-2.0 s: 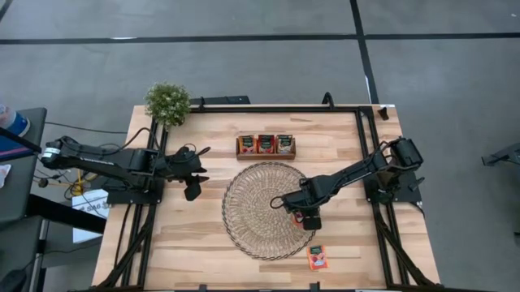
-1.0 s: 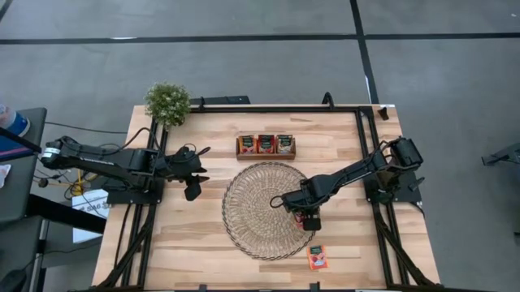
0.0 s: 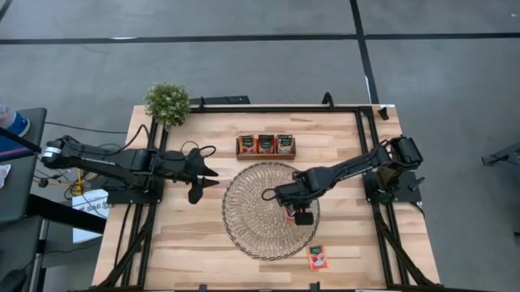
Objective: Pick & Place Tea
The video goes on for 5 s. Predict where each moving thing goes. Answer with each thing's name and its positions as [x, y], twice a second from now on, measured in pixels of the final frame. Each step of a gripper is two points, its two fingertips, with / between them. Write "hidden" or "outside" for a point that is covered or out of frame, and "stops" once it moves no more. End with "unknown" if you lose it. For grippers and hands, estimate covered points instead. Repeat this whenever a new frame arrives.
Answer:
orange tea packet: [292, 213] [287, 209] [286, 209] [285, 208] [285, 208] [285, 207] [284, 206] [281, 203] [273, 194] [257, 177] [252, 174]
robot's left gripper: [219, 175]/[219, 182] [226, 182]/[227, 189] [228, 184]/[229, 191] [228, 184]/[229, 191] [228, 184]/[229, 190] [228, 184]/[228, 190] [228, 184]/[228, 190] [228, 183]/[228, 189] [234, 181]/[235, 188] [239, 167]/[240, 172] [251, 167]/[253, 172]
robot's right gripper: [297, 203]/[297, 203] [293, 200]/[293, 200] [288, 198]/[288, 197] [290, 201]/[289, 193] [290, 202]/[289, 194] [289, 203]/[288, 195] [288, 201]/[288, 197] [289, 197]/[289, 197] [279, 184]/[279, 184] [264, 168]/[264, 168] [262, 170]/[262, 170]

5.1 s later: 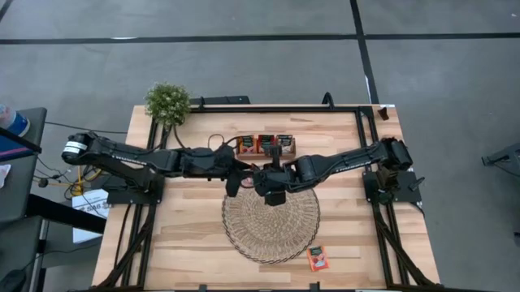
orange tea packet: [251, 174] [252, 176] [252, 176] [252, 176] [252, 176] [252, 176] [252, 175] [252, 167] [247, 148] stops
robot's left gripper: [252, 166]/[254, 172] [251, 168]/[253, 173] [247, 164]/[249, 170] [250, 166]/[252, 171] [253, 166]/[255, 172] [253, 168]/[254, 170] [254, 169]/[254, 169] [251, 156]/[251, 156] [242, 139]/[242, 139] [248, 137]/[248, 137] [246, 135]/[246, 135]
robot's right gripper: [262, 171]/[262, 171] [264, 172]/[264, 172] [264, 172]/[264, 172] [263, 172]/[263, 172] [262, 172]/[262, 172] [262, 172]/[262, 172] [262, 173]/[262, 172] [283, 172]/[283, 163] [303, 181]/[304, 173] [305, 171]/[308, 165] [303, 172]/[306, 165]

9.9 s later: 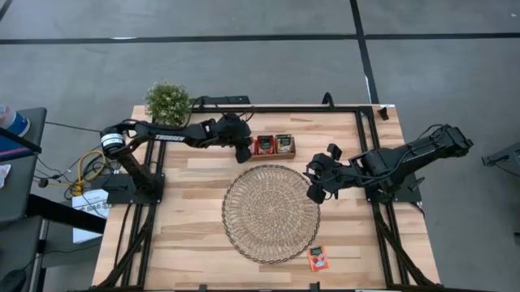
orange tea packet: [318, 258] [318, 258] [318, 258] hidden hidden hidden hidden hidden hidden hidden [302, 248]
robot's left gripper: [250, 135]/[253, 142] [246, 137]/[249, 143] [236, 179]/[240, 184] [224, 199]/[228, 205] [222, 204]/[225, 211] [223, 205]/[226, 211] [224, 205]/[227, 211] [224, 205]/[227, 211] [225, 206]/[228, 212] [234, 209]/[237, 216] [248, 197]/[250, 203]
robot's right gripper: [304, 173]/[306, 167] [305, 179]/[307, 172] [324, 217]/[322, 210] [321, 244]/[319, 237] [321, 255]/[319, 248] [321, 254]/[320, 247] [320, 254]/[319, 247] [321, 252]/[320, 246] [323, 247]/[323, 247] [330, 245]/[330, 245] [297, 205]/[297, 205]

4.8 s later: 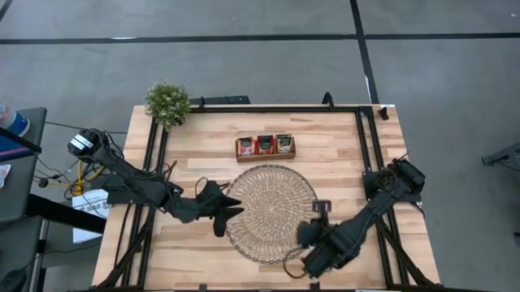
orange tea packet: [310, 263] [290, 226] [271, 189] [261, 173] [257, 171] [255, 170] [255, 170] [255, 168] [251, 155] [246, 148] [245, 146]
robot's left gripper: [242, 202]/[244, 209] [253, 181]/[255, 185] [256, 166]/[258, 168] [257, 164]/[259, 167] [257, 164]/[259, 166] [258, 165]/[259, 166] [258, 164]/[258, 164] [256, 160]/[256, 160] [250, 150]/[250, 150] [243, 141]/[243, 141] [247, 134]/[247, 134]
robot's right gripper: [313, 225]/[313, 225] [282, 182]/[282, 182] [271, 175]/[271, 175] [269, 171]/[269, 171] [269, 168]/[269, 168] [268, 165]/[268, 165] [266, 165]/[266, 165] [267, 170]/[267, 170] [295, 170]/[294, 166] [312, 178]/[312, 174] [320, 177]/[320, 172]

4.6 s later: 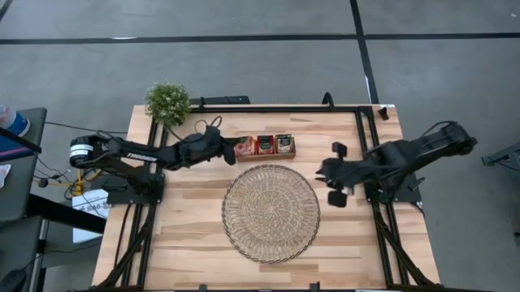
robot's left gripper: [241, 138]/[241, 138] [251, 134]/[251, 134] [251, 136]/[251, 136] [248, 137]/[248, 137] [247, 137]/[247, 137] [249, 135]/[249, 135] [247, 136]/[247, 136] [247, 135]/[247, 135] [249, 137]/[249, 137] [246, 133]/[249, 137] [245, 132]/[248, 137]

